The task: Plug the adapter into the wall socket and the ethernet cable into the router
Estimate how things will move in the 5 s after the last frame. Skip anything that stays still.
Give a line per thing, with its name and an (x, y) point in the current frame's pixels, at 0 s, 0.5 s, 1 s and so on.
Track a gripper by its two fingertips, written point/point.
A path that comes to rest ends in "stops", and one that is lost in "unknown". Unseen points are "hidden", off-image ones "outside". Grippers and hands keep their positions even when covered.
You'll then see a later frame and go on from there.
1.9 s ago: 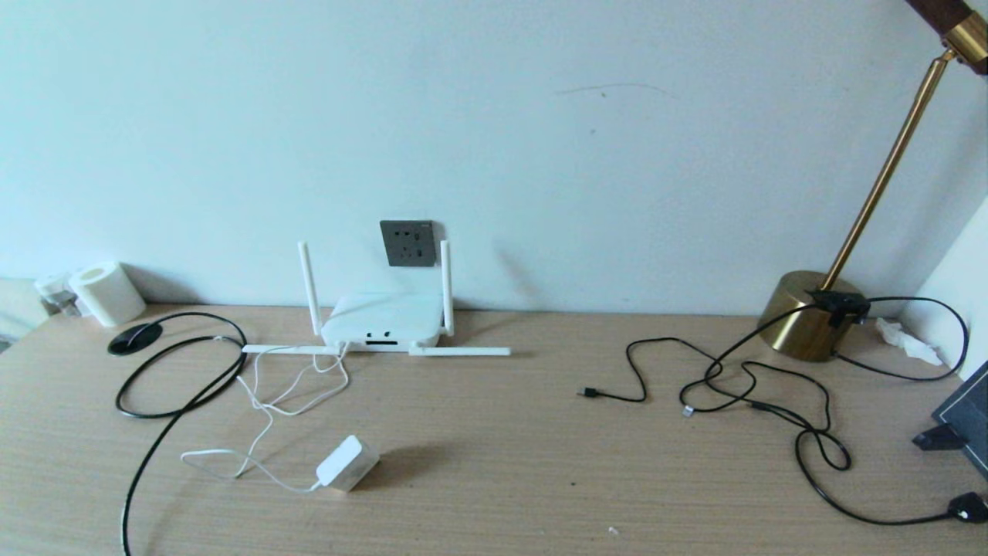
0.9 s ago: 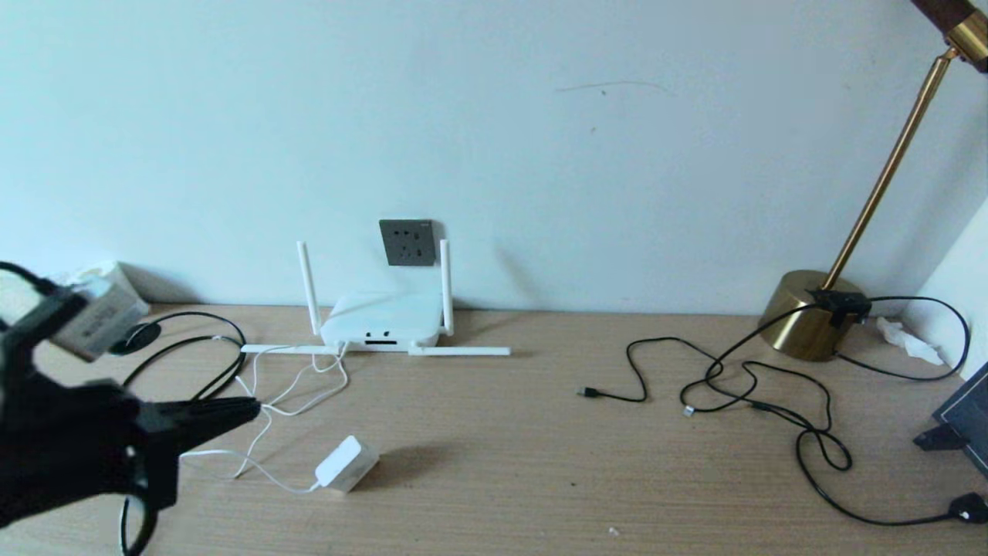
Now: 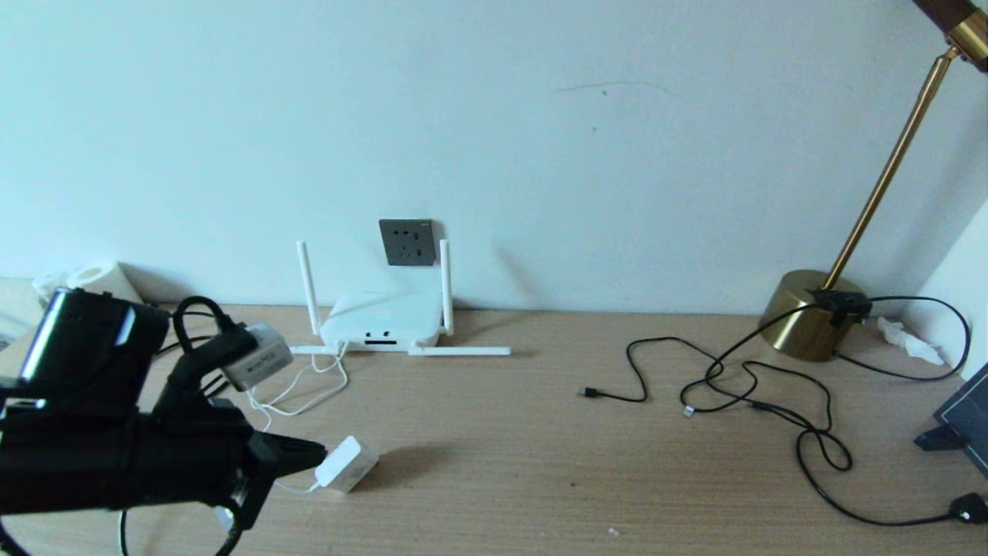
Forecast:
white power adapter: (347, 463) (347, 463) (347, 463) (347, 463) (347, 463) (347, 463) (347, 463) (347, 463) (351, 455) (366, 431) (379, 387)
robot's left gripper: (305, 440)/(309, 443) (301, 418)/(331, 454) (299, 416)/(330, 471) (308, 423)/(342, 483) (315, 422)/(351, 481) (317, 423)/(352, 483) (318, 416)/(352, 476) (320, 415)/(354, 475) (333, 439)/(342, 455) (348, 425)/(359, 438) (365, 377)/(380, 381)

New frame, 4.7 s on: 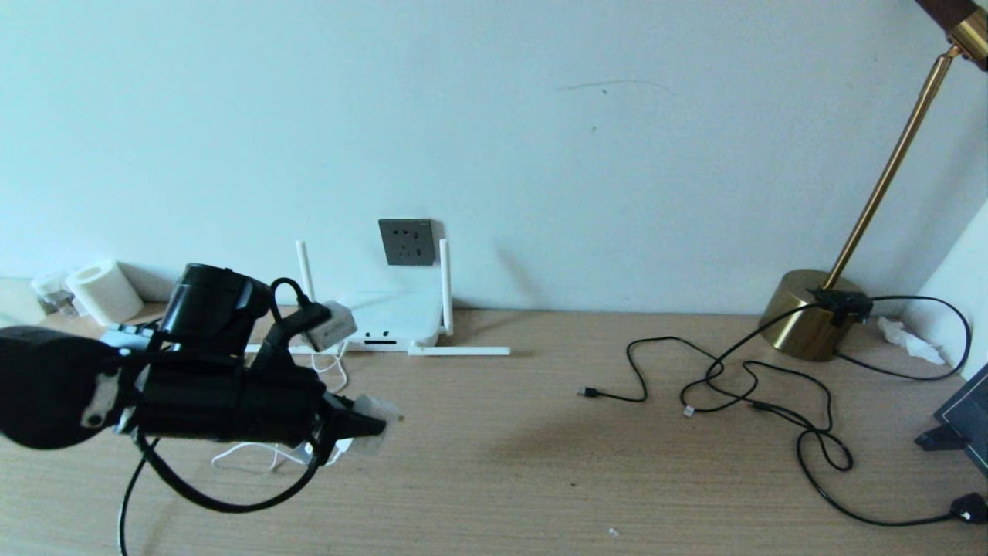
white power adapter: (370, 423) (383, 369) (395, 315) (378, 279) (371, 262) (378, 257) (385, 252) (387, 251) stops
robot's left gripper: (352, 406)/(365, 416) (370, 371)/(388, 373) (371, 303)/(389, 303) (348, 270)/(366, 269) (357, 256)/(375, 257) (367, 252)/(385, 253) (370, 247)/(387, 248) stops

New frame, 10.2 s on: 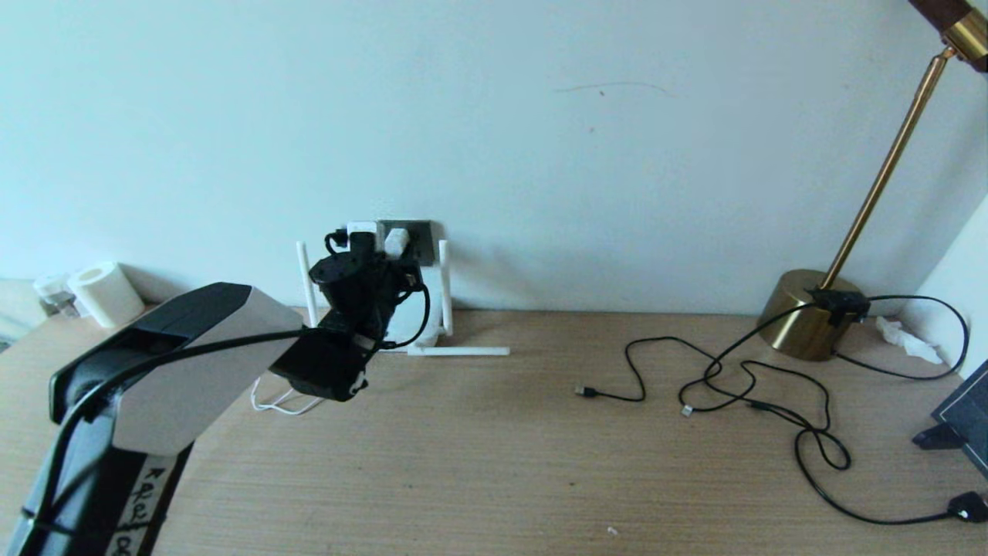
robot's left gripper: (370, 247)/(390, 247) (359, 244)/(403, 242) (369, 235)/(426, 234) (340, 241)/(408, 245) (328, 273)/(410, 323) outside outside (280, 540)/outside (295, 516)/outside (296, 514)/outside (298, 545)/outside

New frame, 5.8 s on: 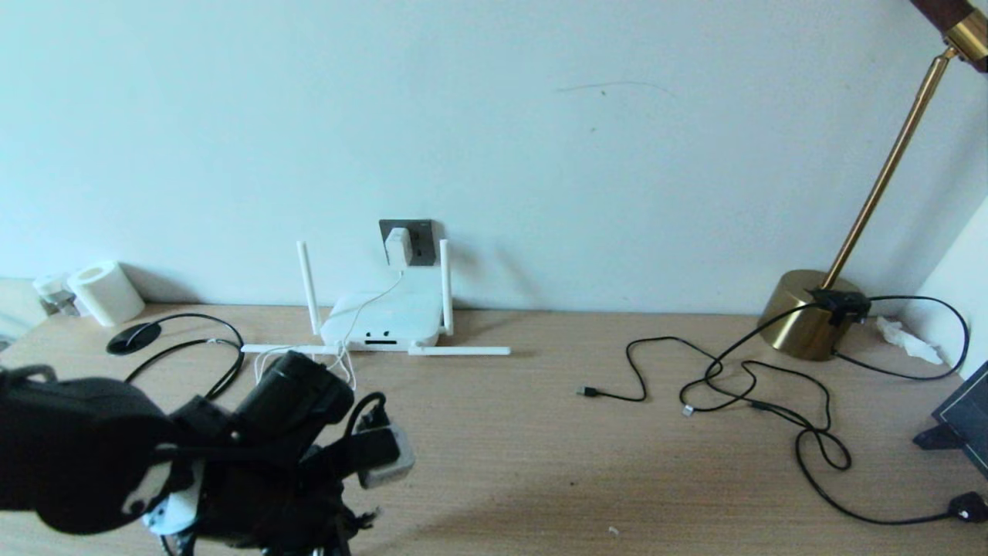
black ethernet cable: (190, 408) (237, 392) (247, 386) (254, 375) (262, 363) (272, 363) (289, 368) (297, 369) (302, 369) stops
robot's left gripper: (340, 509)/(341, 513) (413, 342)/(415, 345) (442, 342)/(443, 346) (455, 313)/(457, 317) (465, 282)/(467, 286) (487, 279)/(489, 284) (516, 288)/(518, 293) (527, 292)/(528, 297) (531, 291)/(533, 296) stops
robot's right gripper: outside outside outside (984, 302)/(985, 301) (685, 304)/(686, 303) (623, 288)/(650, 282) (580, 280)/(619, 274) (565, 288)/(607, 279) (561, 286)/(605, 278) (555, 288)/(601, 280) (556, 289)/(592, 283)

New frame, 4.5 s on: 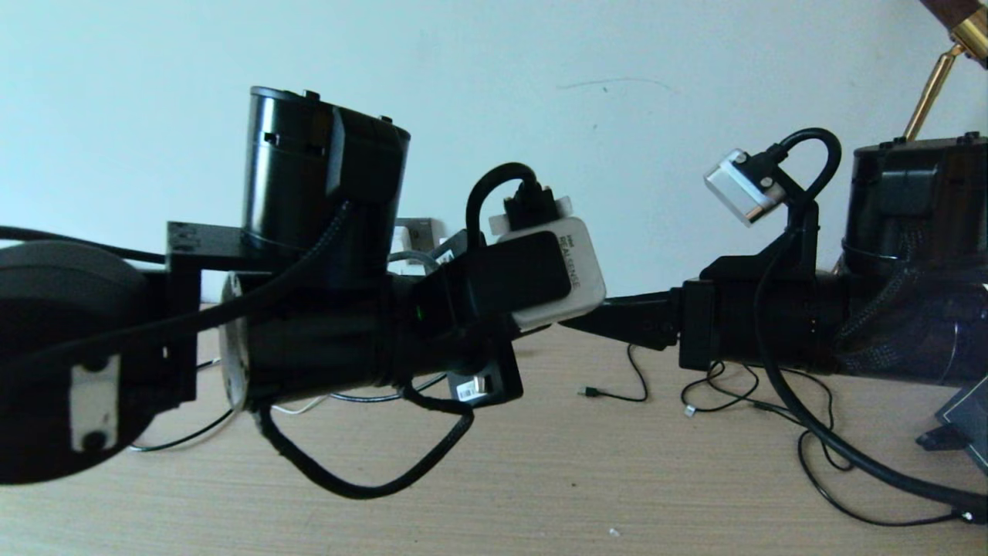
black ethernet cable: (299, 371) (305, 371) (310, 371) (313, 372) (316, 373) (323, 374) (335, 371) (353, 360) (373, 346) (386, 340) (386, 340)
robot's left gripper: (530, 292)/(531, 298) (536, 291)/(538, 297) (539, 296)/(541, 301) (543, 300)/(545, 305) (538, 284)/(551, 324) (501, 276)/(530, 364) (508, 200)/(543, 317) (530, 209)/(565, 335) (601, 177)/(628, 308) (623, 141)/(647, 276) (623, 140)/(646, 275)
robot's right gripper: (555, 288)/(601, 280) (557, 290)/(591, 283) (574, 289)/(576, 288) (575, 288)/(577, 288) (575, 287)/(577, 287) (578, 281)/(580, 282) (607, 254)/(609, 257) (646, 220)/(646, 225) (674, 192)/(673, 199) (700, 180)/(699, 187) (699, 187)/(698, 193)

